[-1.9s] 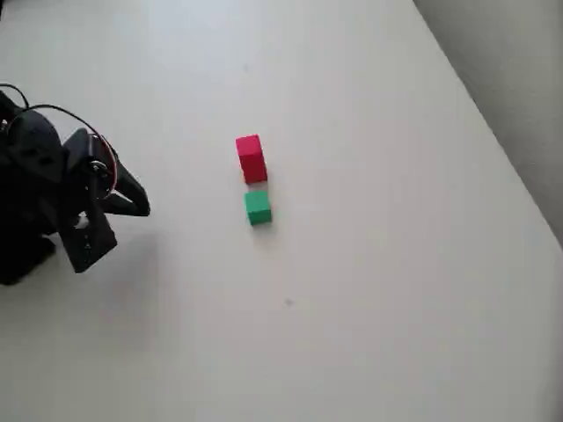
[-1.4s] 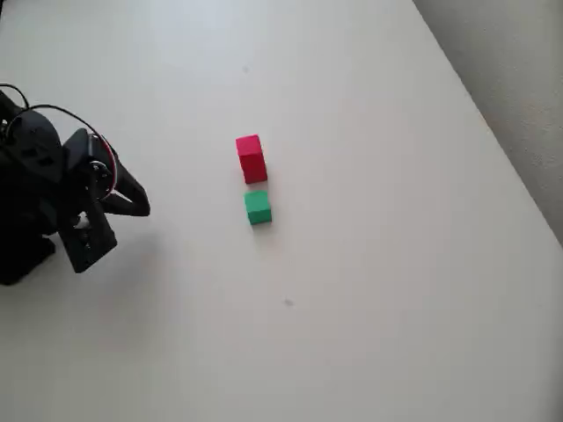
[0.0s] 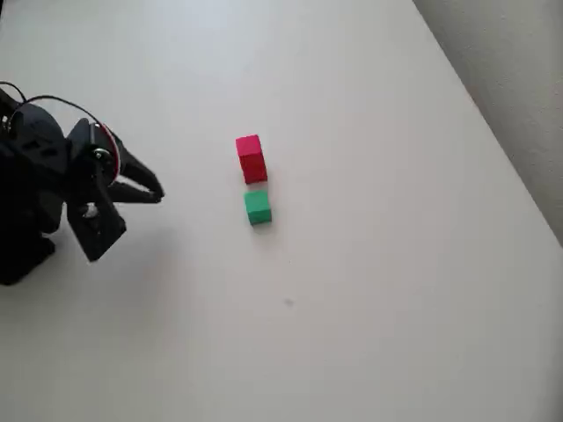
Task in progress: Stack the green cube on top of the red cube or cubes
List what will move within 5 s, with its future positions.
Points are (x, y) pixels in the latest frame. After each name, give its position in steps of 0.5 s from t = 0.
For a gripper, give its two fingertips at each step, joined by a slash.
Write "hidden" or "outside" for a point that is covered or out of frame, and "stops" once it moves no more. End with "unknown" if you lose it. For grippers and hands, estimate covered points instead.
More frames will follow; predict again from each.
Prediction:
green cube: (258, 207) (258, 207) (258, 207) (256, 207) (255, 196) (254, 156) (251, 142) (248, 136) stops
black robot gripper: (164, 195)/(159, 201) (221, 173)/(193, 193) (270, 179)/(226, 204) (274, 202)/(243, 214) (269, 195)/(243, 203) (268, 154)/(242, 163) (265, 137)/(239, 148) (261, 128)/(236, 141) (274, 123)/(236, 140) (272, 95)/(223, 121) (169, 1)/(145, 42)

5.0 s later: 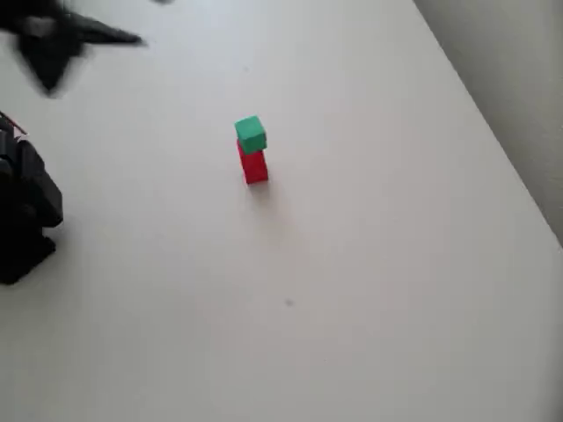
black robot gripper: (169, 1)/(145, 42) (121, 94)/(116, 98) (142, 167)/(139, 171) (153, 197)/(150, 201) stops

